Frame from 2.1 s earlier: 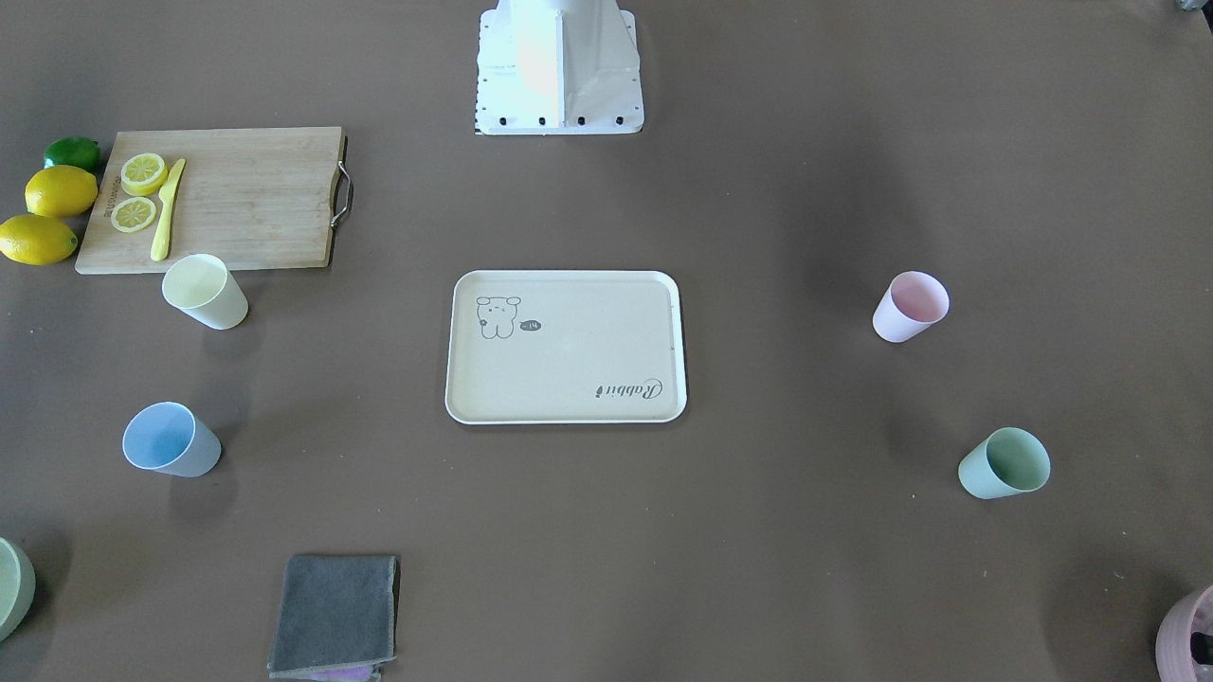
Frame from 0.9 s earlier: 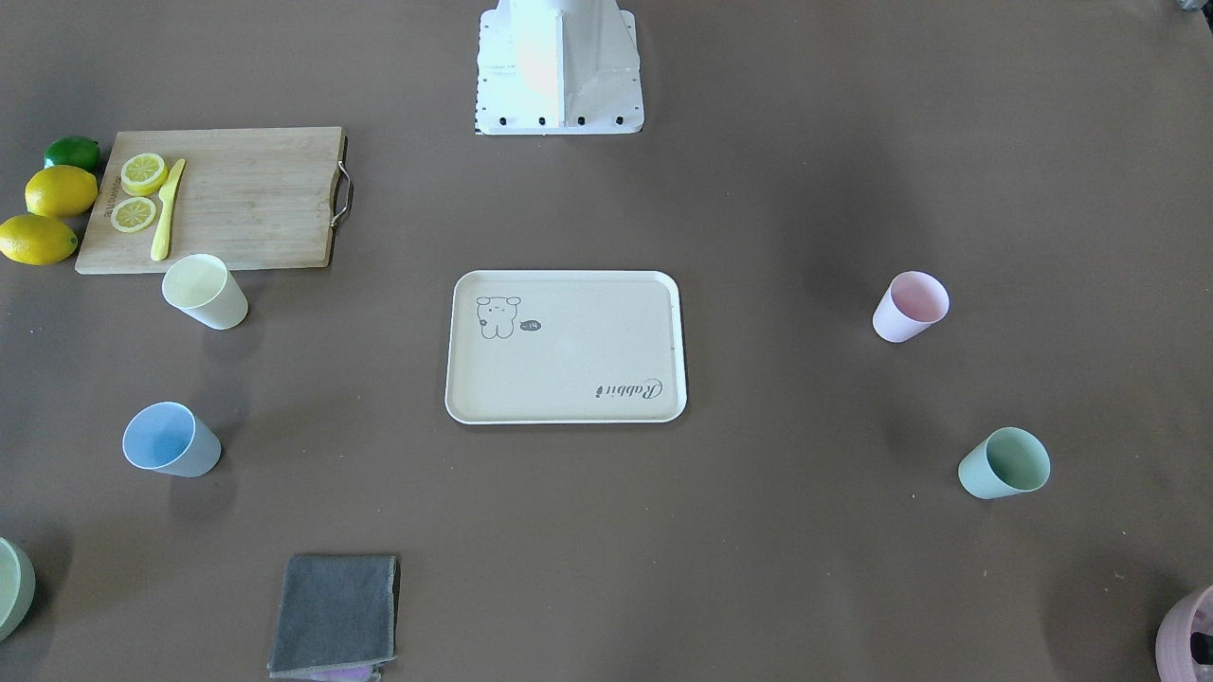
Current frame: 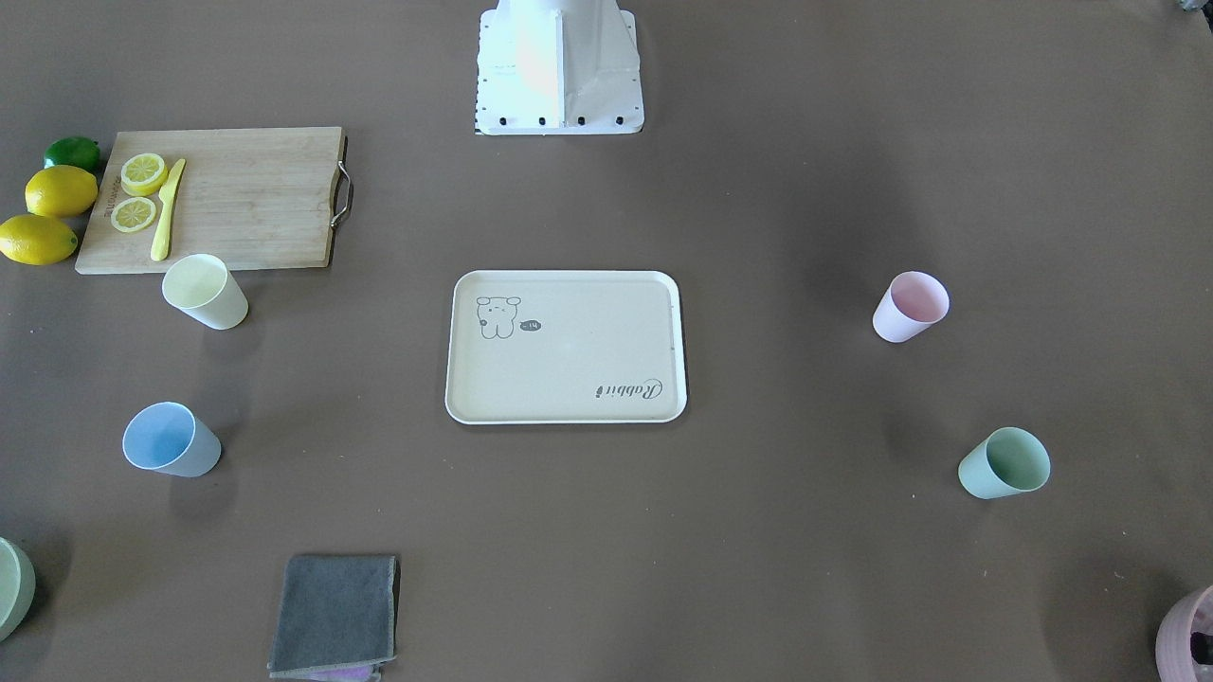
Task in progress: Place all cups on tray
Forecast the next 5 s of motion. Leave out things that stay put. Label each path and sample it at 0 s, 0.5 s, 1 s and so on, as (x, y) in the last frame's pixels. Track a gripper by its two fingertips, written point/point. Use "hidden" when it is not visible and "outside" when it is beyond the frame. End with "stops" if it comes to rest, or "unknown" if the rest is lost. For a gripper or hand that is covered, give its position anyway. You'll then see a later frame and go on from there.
green cup: (1004, 464) (1004, 464) (1004, 464) (1004, 464) (1004, 464) (990, 462) (960, 458) (900, 446) (719, 401) (682, 389) (645, 378)
robot's left gripper: outside outside (1191, 419)/(1116, 403) (1110, 443)/(1036, 429) (1096, 455)/(1036, 444) (1067, 465)/(1018, 456) (1017, 464)/(1013, 464) (943, 451)/(939, 450) (743, 400)/(741, 400) (687, 384)/(685, 385) (669, 374)/(666, 374)

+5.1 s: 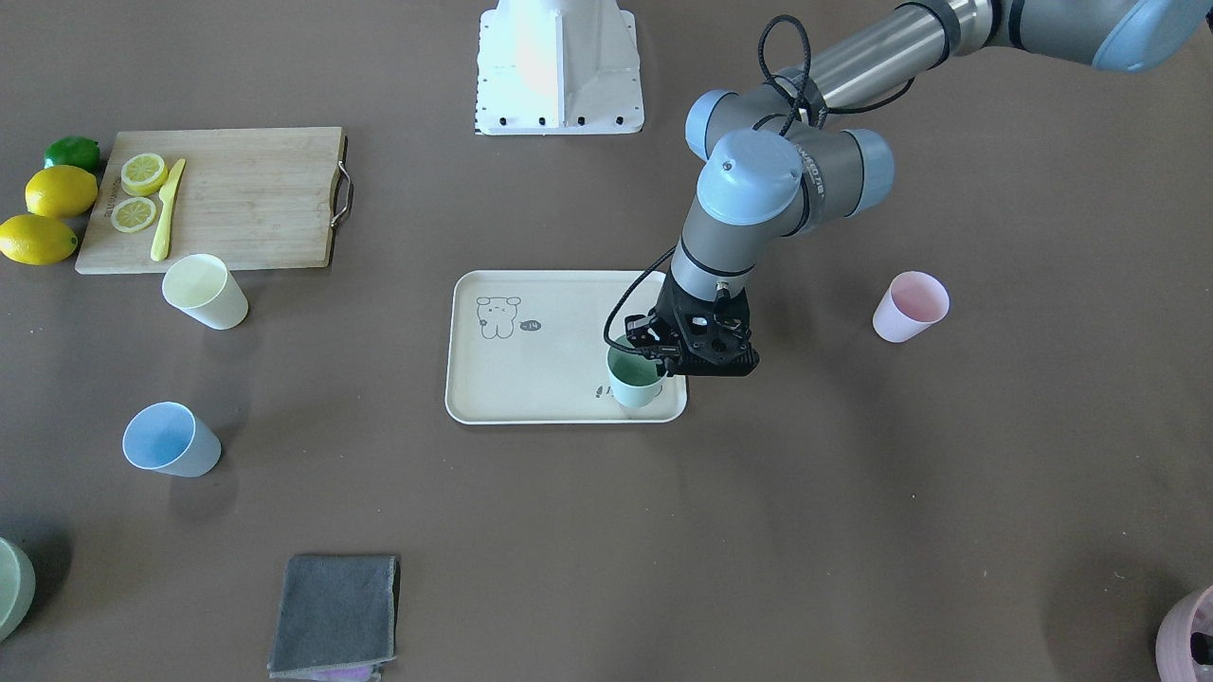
pink cup: (910, 307) (910, 307) (910, 307) (910, 307) (908, 306) (905, 305) (903, 303) (846, 300) (770, 296) (695, 292) (676, 294)
robot's left gripper: (668, 372)/(665, 372) (743, 382)/(687, 378) (900, 367)/(827, 355) (981, 316)/(911, 300) (1007, 316)/(939, 300) (990, 322)/(928, 307) (937, 317)/(914, 311) (907, 317)/(905, 317) (829, 315)/(827, 315) (721, 299)/(719, 299) (678, 301)/(672, 300)

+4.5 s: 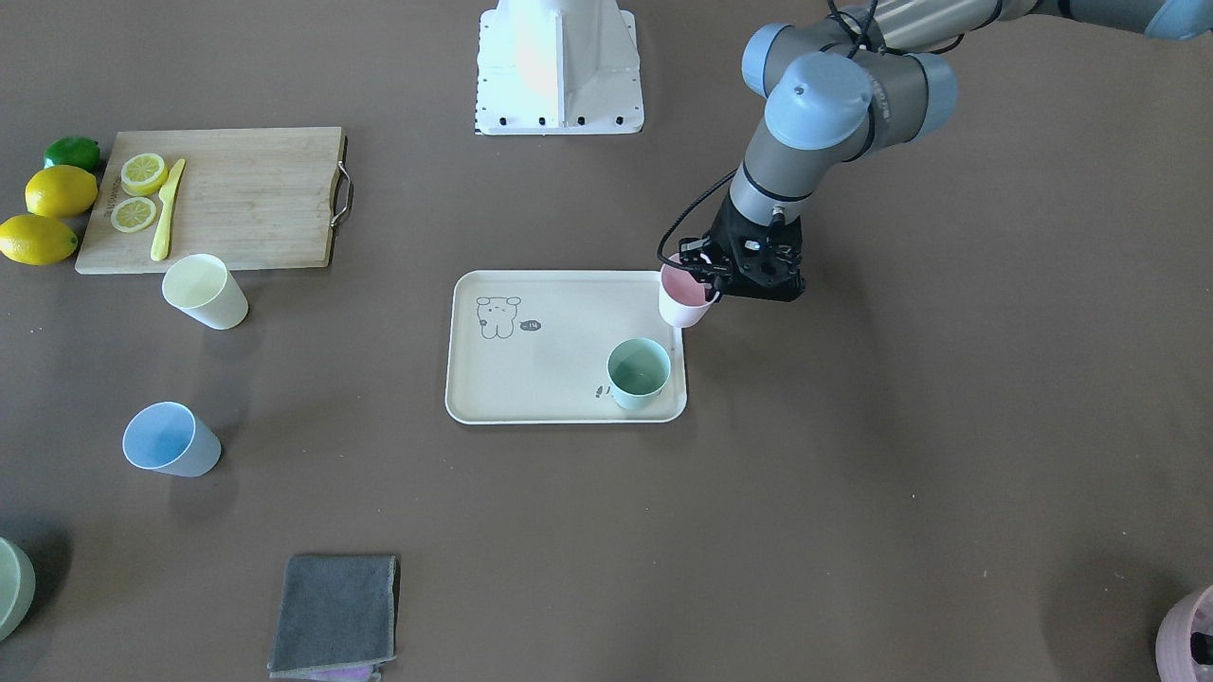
pink cup: (688, 292) (675, 294) (663, 297) (650, 299) stops
blue cup: (171, 439) (171, 439) (171, 439) (171, 439) (171, 439) (185, 437) (268, 419) (351, 401) (431, 384) (457, 380) (483, 376)
robot's left gripper: (714, 298)/(712, 298) (679, 302)/(670, 301) (727, 303)/(674, 297) (897, 331)/(818, 318) (959, 343)/(876, 327) (962, 344)/(879, 329) stops
robot's right gripper: outside outside outside (16, 401)/outside (131, 433)/(52, 436) (164, 438)/(95, 438) (184, 439)/(159, 438) (243, 421)/(241, 421) (414, 384)/(412, 384) (469, 362)/(466, 362) (477, 371)/(421, 365)

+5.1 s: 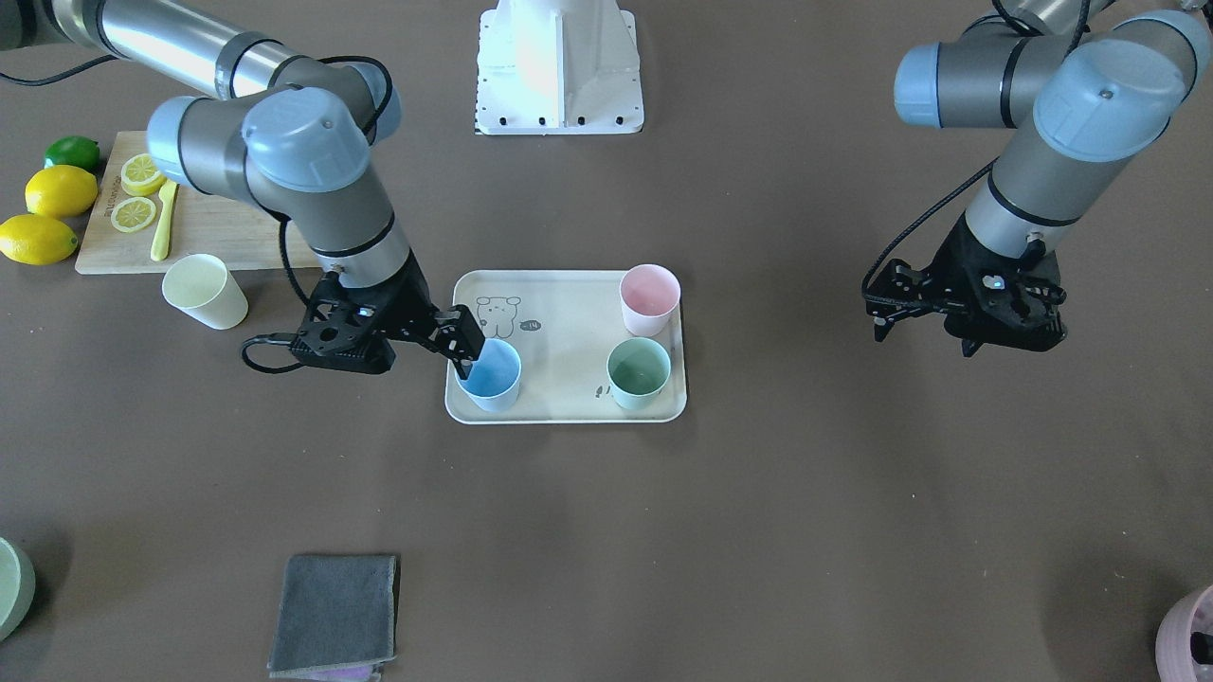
pale yellow cup: (205, 292) (205, 292) (205, 292) (205, 292) (217, 294) (238, 297) (358, 297) (457, 286) (477, 296) (487, 301) (487, 301)
robot's left gripper: (963, 350)/(882, 336) (965, 349)/(884, 335) (964, 349)/(883, 335) (963, 349)/(883, 335) (963, 349)/(882, 335) (962, 349)/(882, 335) (962, 349)/(882, 335) (961, 348)/(881, 335) (962, 348)/(882, 334) (963, 348)/(883, 334) (1056, 348)/(970, 334)
robot's right gripper: (464, 371)/(395, 364) (288, 317)/(212, 318) (197, 282)/(123, 287) (183, 282)/(114, 284) (194, 303)/(150, 305) (211, 303)/(208, 304) (336, 302)/(333, 302) (443, 288)/(440, 287) (486, 297)/(452, 295) (474, 310)/(404, 306) (325, 325)/(240, 325)

